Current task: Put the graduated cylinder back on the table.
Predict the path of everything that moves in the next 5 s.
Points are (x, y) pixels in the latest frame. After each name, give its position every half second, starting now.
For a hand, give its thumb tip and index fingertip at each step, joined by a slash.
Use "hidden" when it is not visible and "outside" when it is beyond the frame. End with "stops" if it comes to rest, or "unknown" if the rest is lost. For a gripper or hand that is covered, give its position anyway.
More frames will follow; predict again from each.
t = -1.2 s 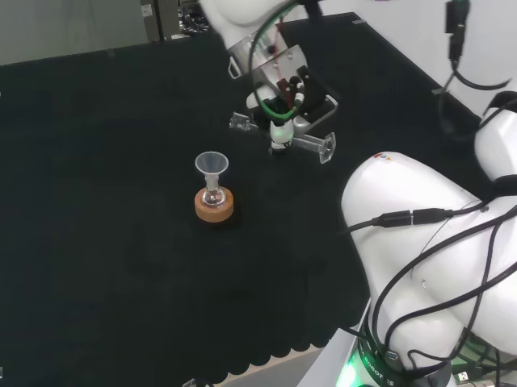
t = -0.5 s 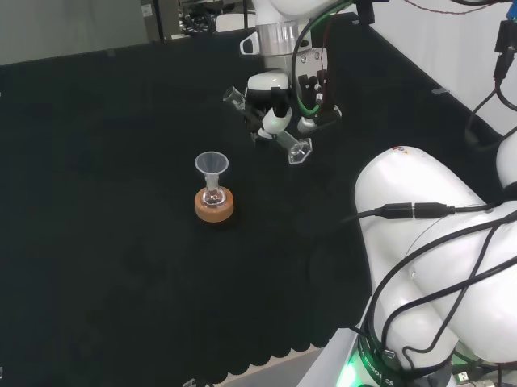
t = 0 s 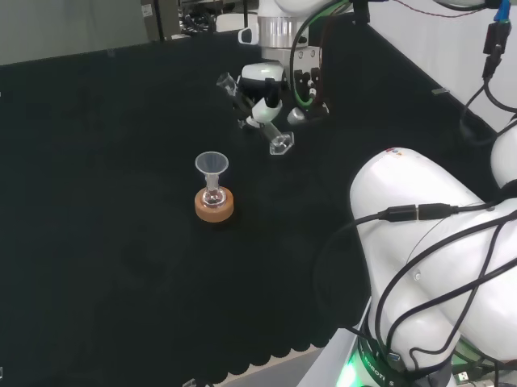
clear graduated cylinder: (254, 114) (250, 103) (252, 104) (249, 106) (244, 108) (240, 113) (239, 116) stops
five-fingered robot hand: (242, 124)/(238, 108) (237, 111)/(236, 96) (239, 109)/(239, 96) (237, 110)/(238, 97) (231, 112)/(232, 99) (227, 116)/(228, 104) (226, 119)/(226, 107) (225, 122)/(226, 109) (225, 123)/(224, 107) (226, 122)/(222, 102) (227, 121)/(220, 98)

